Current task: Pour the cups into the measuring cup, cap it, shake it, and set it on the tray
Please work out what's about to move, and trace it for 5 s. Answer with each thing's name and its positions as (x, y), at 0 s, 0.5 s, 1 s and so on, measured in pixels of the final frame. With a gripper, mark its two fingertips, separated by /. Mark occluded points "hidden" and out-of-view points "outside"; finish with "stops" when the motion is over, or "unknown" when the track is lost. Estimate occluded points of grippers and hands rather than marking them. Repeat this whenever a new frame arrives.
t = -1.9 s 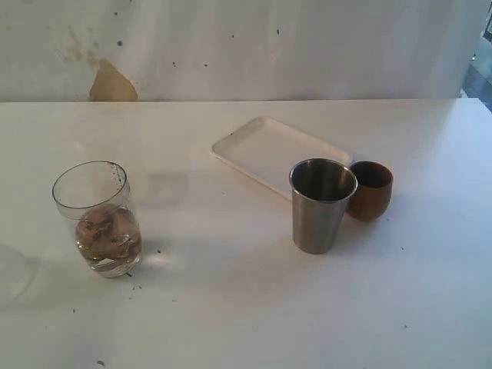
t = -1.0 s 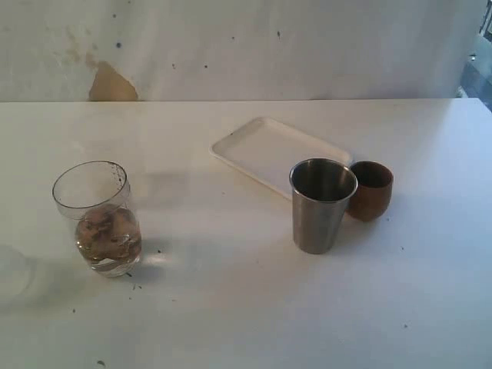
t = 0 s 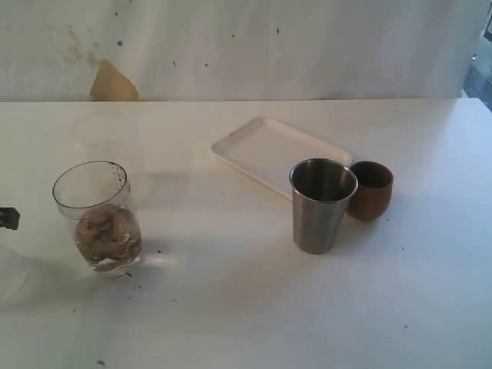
clear domed strainer lid: (5, 273) hidden (32, 131) (68, 156) (82, 164) (84, 167) (86, 172) stops
robot's left gripper: outside outside outside/(32, 98) (57, 135)/(95, 135) (56, 136)/(95, 137) (60, 139)/(98, 141) (60, 144)/(110, 148) (87, 99)/(93, 100) (93, 145)/(93, 145) (77, 80)/(100, 83) outside

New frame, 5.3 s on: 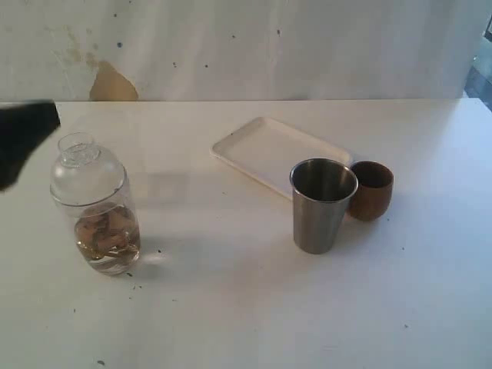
clear measuring cup: (98, 218) (98, 218) (98, 218) (100, 218) (106, 217) (110, 180) (96, 126) (40, 118) (1, 114) (11, 109) (18, 105)
clear domed strainer lid: (87, 171) (87, 171) (87, 171) (89, 169) (93, 164) (96, 118) (80, 52) hidden hidden (34, 67) (62, 82)
robot's left gripper: outside/(54, 111) (13, 224)/(86, 241) (52, 228)/(120, 241) (86, 205)/(149, 215) (91, 203)/(144, 210) (78, 119)/(136, 125) (92, 105)/(148, 118) (29, 97)/(91, 109) outside/(15, 98) outside/(42, 121) (18, 78)/(45, 126)

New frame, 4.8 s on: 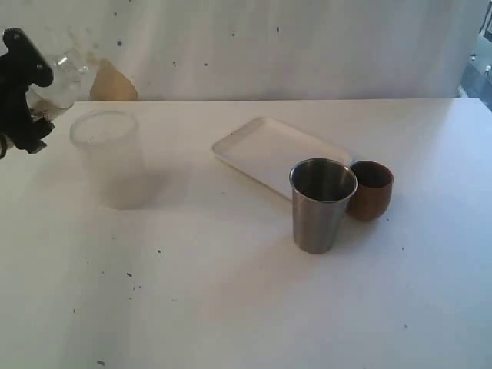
clear measuring cup: (17, 106) (20, 104) (18, 94) (19, 91) (20, 87) (22, 80) (24, 75) (26, 71) (29, 65) (31, 58) (32, 52)
clear domed strainer lid: (59, 77) (65, 91) (65, 92) (64, 96) (64, 94) (63, 90) (63, 87) (63, 86) (64, 84) (66, 78) (65, 75)
robot's left gripper: (15, 80)/(48, 125) (21, 77)/(42, 128) (24, 63)/(27, 117) (26, 63)/(22, 116) (28, 53)/(23, 107) (30, 49)/(18, 102) (29, 41)/(17, 94) (30, 38)/(17, 91) (34, 33)/(18, 85) (37, 25)/(21, 76) (36, 9)/(19, 62)

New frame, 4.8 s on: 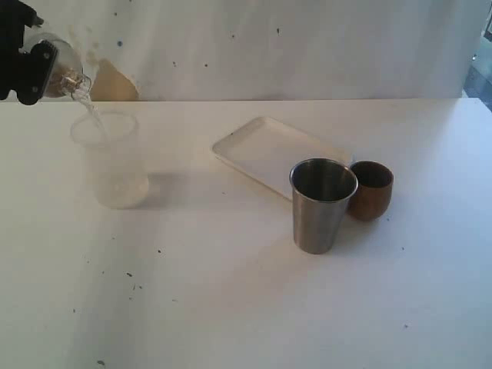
clear measuring cup: (32, 55) (32, 49) (34, 44) (34, 42) (34, 38) (42, 34) (51, 32) (55, 30) (60, 30) stops
clear domed strainer lid: (65, 76) (65, 72) (66, 68) (66, 67) (67, 65) (73, 69) (80, 69) (83, 68) (84, 72) stops
robot's left gripper: (37, 18)/(20, 70) (38, 10)/(17, 60) (39, 7)/(18, 57) (40, 3)/(20, 54) (40, 1)/(21, 52) (58, 1)/(32, 46) outside/(43, 39) outside/(43, 38) (84, 2)/(50, 38) stops

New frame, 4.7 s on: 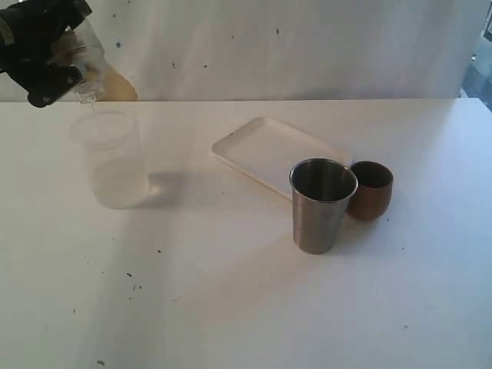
clear measuring cup: (63, 30) (63, 30) (63, 30) (63, 30) (63, 30) (65, 30) (68, 31) (57, 33) (52, 39) (128, 42) (235, 81)
clear domed strainer lid: (85, 75) (85, 75) (85, 75) (85, 75) (85, 75) (84, 76) (83, 79) (95, 62) hidden hidden (228, 18)
robot's left gripper: (85, 5)/(48, 37) (85, 5)/(48, 37) (85, 4)/(48, 37) (85, 4)/(48, 37) (85, 4)/(48, 37) (85, 8)/(46, 39) (91, 10)/(49, 35) outside/(67, 38) (5, 11)/outside (114, 1)/outside (235, 66)/(282, 70)

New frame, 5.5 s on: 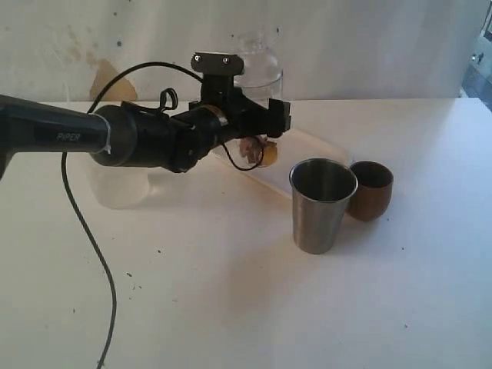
clear measuring cup: (258, 121) (258, 138) (298, 131) (298, 136) stops
clear domed strainer lid: (256, 61) (266, 85) (333, 104) (337, 112) stops
robot's left gripper: (244, 101)/(288, 107) (243, 105)/(293, 118) (244, 100)/(296, 110) (260, 106)/(291, 114) (219, 43)/(219, 43) outside outside stops

